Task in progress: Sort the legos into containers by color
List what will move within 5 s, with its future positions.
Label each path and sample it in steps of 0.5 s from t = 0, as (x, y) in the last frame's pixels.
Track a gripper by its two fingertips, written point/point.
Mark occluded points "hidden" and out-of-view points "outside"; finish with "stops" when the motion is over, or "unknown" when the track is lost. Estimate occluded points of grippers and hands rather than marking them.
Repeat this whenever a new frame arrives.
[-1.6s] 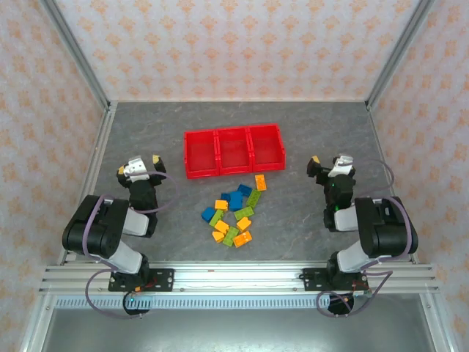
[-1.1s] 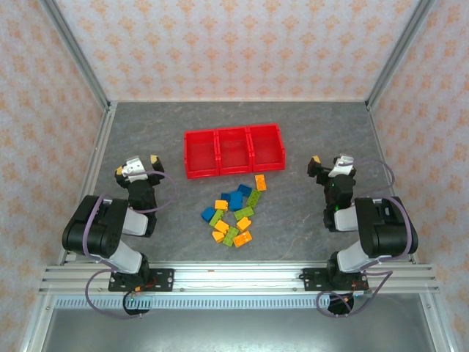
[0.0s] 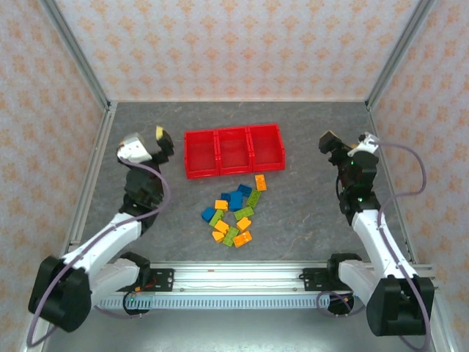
long orange lego brick: (260, 183) (260, 183) (260, 183) (260, 183) hidden hidden hidden (264, 147) stops
robot's left gripper: (129, 140)/(157, 129) (146, 170)/(172, 162) (146, 177)/(171, 171) (147, 178)/(172, 171) (150, 180)/(175, 173) (139, 180)/(163, 172) (137, 182)/(162, 173) (151, 183)/(176, 177) stops
robot's right gripper: (330, 134)/(351, 146) (274, 168)/(293, 174) (255, 177)/(272, 178) (254, 180)/(269, 181) (262, 181)/(272, 181) (263, 155)/(269, 155) (266, 144)/(272, 143) (257, 141)/(277, 139) (255, 165)/(280, 166) (234, 237)/(259, 228) (240, 243)/(263, 233)

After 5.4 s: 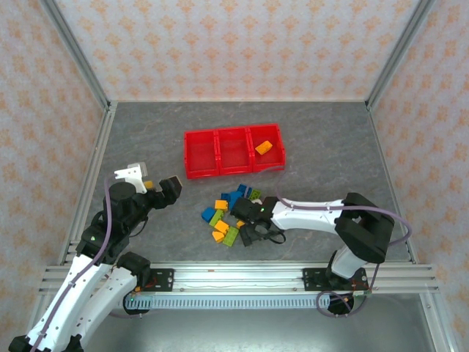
long orange lego brick: (264, 147) (264, 147) hidden hidden hidden (264, 147) (268, 154) (271, 158) hidden (271, 158) (271, 158)
long orange lego brick: hidden (250, 237) hidden hidden hidden (265, 144) (266, 148) stops
robot's right gripper: (250, 237)/(271, 229) (248, 235)/(266, 225) (248, 234)/(262, 226) (248, 186)/(262, 179) (249, 142)/(263, 140) (255, 132)/(269, 131) (256, 143)/(275, 141) (254, 140)/(279, 140) (252, 176)/(277, 178) (246, 191)/(268, 192) (248, 195)/(268, 195)

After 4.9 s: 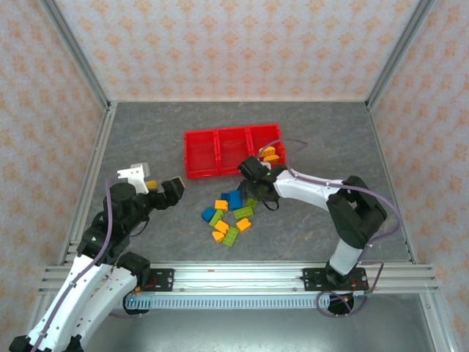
long green lego brick: (253, 200) (254, 201) (255, 202) (257, 203) (256, 200) (248, 184) (240, 162) (236, 149) stops
robot's left gripper: (156, 182)/(180, 179) (157, 182)/(180, 179) (157, 182)/(180, 179) (157, 182)/(180, 179) (157, 182)/(180, 179) (157, 182)/(181, 179) (157, 182)/(181, 179) (157, 182)/(181, 179) (156, 186)/(181, 180) (152, 197)/(176, 185) (159, 189)/(184, 184)
robot's right gripper: (247, 193)/(267, 194) (249, 193)/(266, 193) (254, 194)/(266, 194) (255, 198)/(268, 199) (254, 193)/(262, 194) (242, 170)/(250, 171) (232, 135)/(240, 135) (221, 137)/(243, 135) (238, 164)/(264, 163) (241, 203)/(265, 205) (224, 203)/(246, 207)

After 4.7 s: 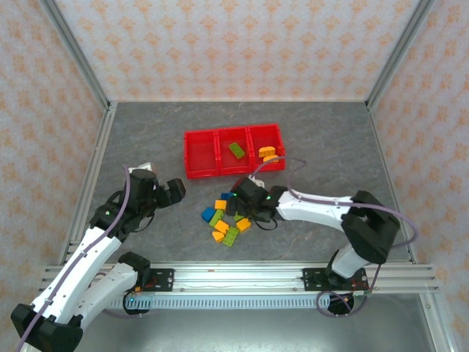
small orange lego brick: (244, 224) (244, 224) (244, 224) (244, 225) (244, 225) (244, 225) hidden hidden hidden (259, 142) (259, 142)
robot's left gripper: (153, 194)/(179, 185) (162, 188)/(187, 184) (164, 188)/(188, 184) (162, 187)/(186, 183) (161, 187)/(185, 182) (161, 187)/(185, 182) (161, 187)/(185, 182) (159, 186)/(184, 181) (159, 186)/(184, 181) (162, 187)/(187, 183) (182, 191)/(206, 191)
robot's right gripper: (233, 208)/(256, 212) (222, 202)/(247, 202) (237, 212)/(258, 208) (238, 219)/(256, 211) (238, 225)/(252, 217) (241, 222)/(251, 218) (255, 183)/(265, 183) (266, 129)/(275, 129) (258, 131)/(269, 131) (253, 120)/(277, 122) (277, 153)/(304, 159)

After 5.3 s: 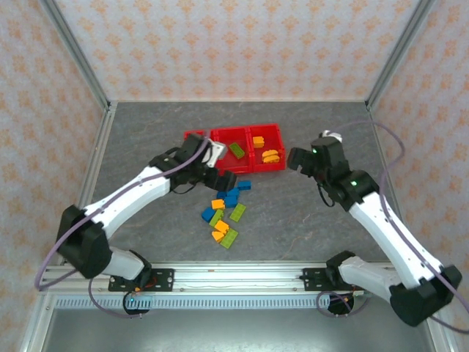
blue lego brick: (244, 186) hidden hidden hidden hidden hidden hidden hidden hidden (201, 161) hidden
robot's left gripper: (210, 172)/(233, 181) (234, 171)/(251, 188) (238, 178)/(249, 191) (238, 179)/(247, 191) (242, 184)/(248, 191) (244, 186)/(247, 190) (241, 157)/(246, 159) (197, 136)/(202, 136) (194, 148)/(203, 147) (186, 147)/(205, 145) (195, 165)/(220, 164)
robot's right gripper: (296, 155)/(324, 162) (308, 157)/(336, 166) (308, 157)/(336, 166) (307, 158)/(335, 167) (306, 159)/(334, 168) (305, 159)/(333, 169) (308, 163)/(335, 173) (306, 162)/(333, 172) (308, 166)/(335, 177) (301, 165)/(327, 176) (288, 168)/(313, 177)

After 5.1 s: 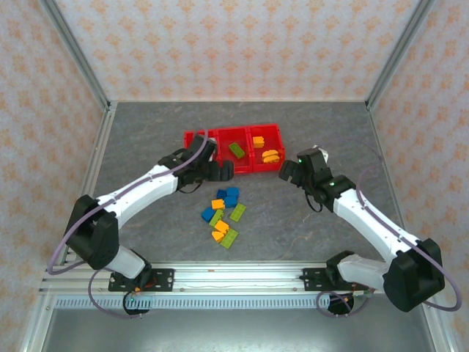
robot's left gripper: (202, 169)/(228, 169) (219, 185)/(242, 184) (228, 190)/(249, 190) (236, 185)/(257, 186) (234, 185)/(250, 190) (233, 186)/(249, 192) (237, 188)/(248, 192) (237, 186)/(246, 189) (221, 147)/(232, 149) (193, 140)/(204, 141) (188, 140)/(200, 140)
robot's right gripper: (287, 169)/(312, 178) (292, 171)/(317, 181) (293, 171)/(318, 182) (295, 172)/(320, 183) (296, 172)/(321, 183) (296, 172)/(321, 183) (295, 172)/(320, 183) (295, 173)/(320, 184) (297, 174)/(322, 184) stops

